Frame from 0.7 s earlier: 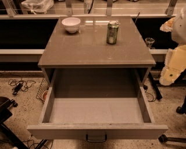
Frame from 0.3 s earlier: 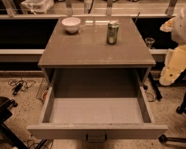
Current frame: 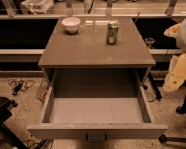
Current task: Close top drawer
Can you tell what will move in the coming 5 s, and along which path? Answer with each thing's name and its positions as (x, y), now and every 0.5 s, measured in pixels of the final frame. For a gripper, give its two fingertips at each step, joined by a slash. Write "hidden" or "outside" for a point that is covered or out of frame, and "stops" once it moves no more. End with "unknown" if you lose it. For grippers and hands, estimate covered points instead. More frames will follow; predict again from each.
gray drawer with black handle: (96, 105) (96, 105) (96, 105) (96, 105) (96, 105) (96, 105) (96, 104) (96, 100) (96, 94) (96, 85) (96, 79)
robot gripper with yellow fingers: (165, 87)/(169, 91) (169, 88)/(169, 106) (167, 111)/(166, 125) (164, 134)/(163, 138) (156, 138)/(155, 142) (145, 141)/(144, 145) (137, 136)/(136, 140) (129, 128)/(129, 131) (124, 121)/(123, 124) (117, 112)/(116, 115) (113, 104)/(113, 106)

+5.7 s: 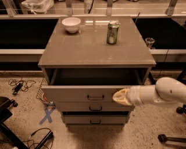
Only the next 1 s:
gray drawer with black handle: (96, 79) (95, 77) (95, 75)
robot gripper with yellow fingers: (113, 96)/(113, 98) (113, 91)/(113, 93) (113, 88)/(113, 90)

